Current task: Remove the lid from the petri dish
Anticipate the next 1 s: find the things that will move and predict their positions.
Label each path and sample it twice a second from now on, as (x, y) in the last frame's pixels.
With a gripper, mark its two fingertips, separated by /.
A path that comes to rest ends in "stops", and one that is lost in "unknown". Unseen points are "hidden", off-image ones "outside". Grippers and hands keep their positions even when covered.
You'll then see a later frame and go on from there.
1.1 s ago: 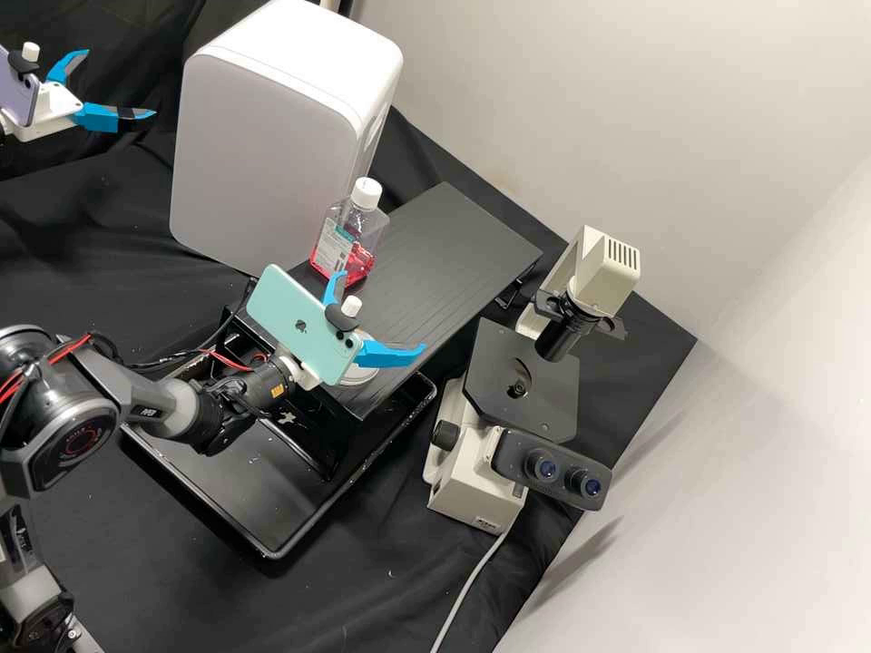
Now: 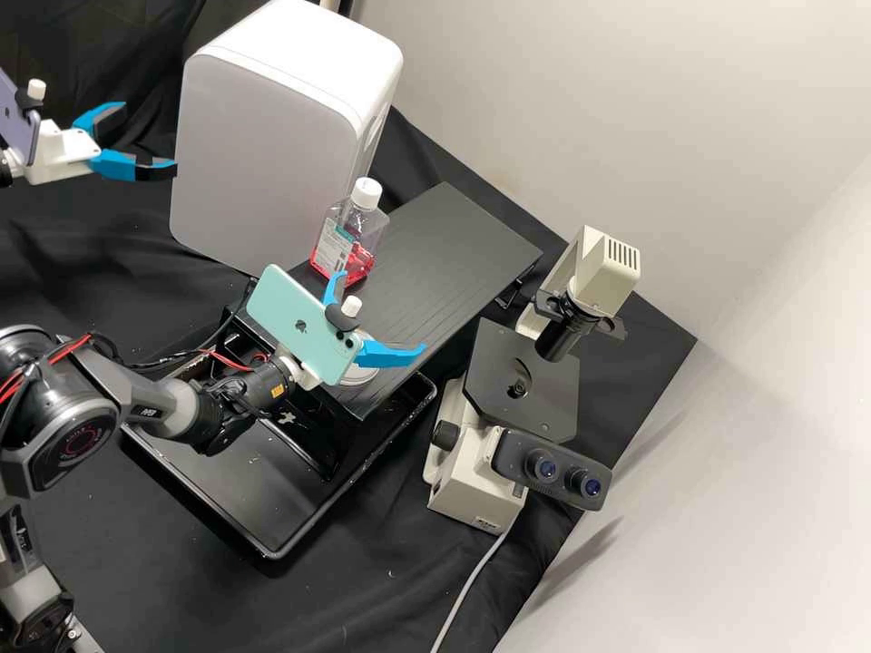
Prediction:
robot's left gripper: (163, 167)/(116, 112) (150, 231)/(127, 176) (140, 289)/(135, 227)

